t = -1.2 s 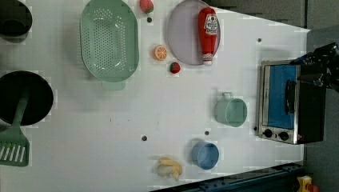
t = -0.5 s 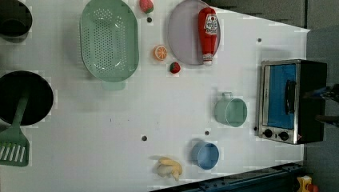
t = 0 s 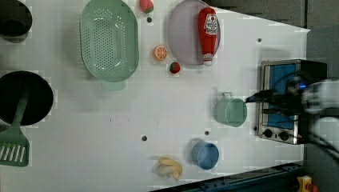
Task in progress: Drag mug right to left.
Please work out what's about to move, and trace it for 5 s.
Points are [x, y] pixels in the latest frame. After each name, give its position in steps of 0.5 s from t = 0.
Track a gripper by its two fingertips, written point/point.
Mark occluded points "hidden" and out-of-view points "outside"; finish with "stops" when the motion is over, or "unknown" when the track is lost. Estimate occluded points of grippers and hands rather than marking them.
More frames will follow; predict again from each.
green mug: [231, 111] [231, 111] [231, 111] [230, 110] [217, 108] [204, 107] [191, 108] [179, 109] [165, 108] [150, 106] [149, 105]
black robot gripper: [245, 101]/[263, 111] [221, 108]/[236, 112] [218, 106]/[229, 108] [217, 107]/[223, 107] [205, 107]/[210, 107] [192, 107]/[196, 108] [179, 108]/[183, 108] [165, 108]/[170, 108] [149, 107]/[154, 108] [133, 106]/[138, 106] [129, 111]/[138, 111]

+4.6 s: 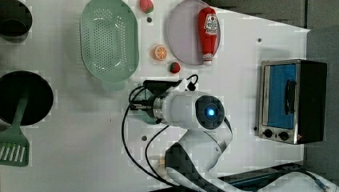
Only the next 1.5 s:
black robot gripper: [131, 106]/[136, 106] [128, 111]/[138, 111] [143, 107]/[159, 111] [218, 72]/[239, 87]

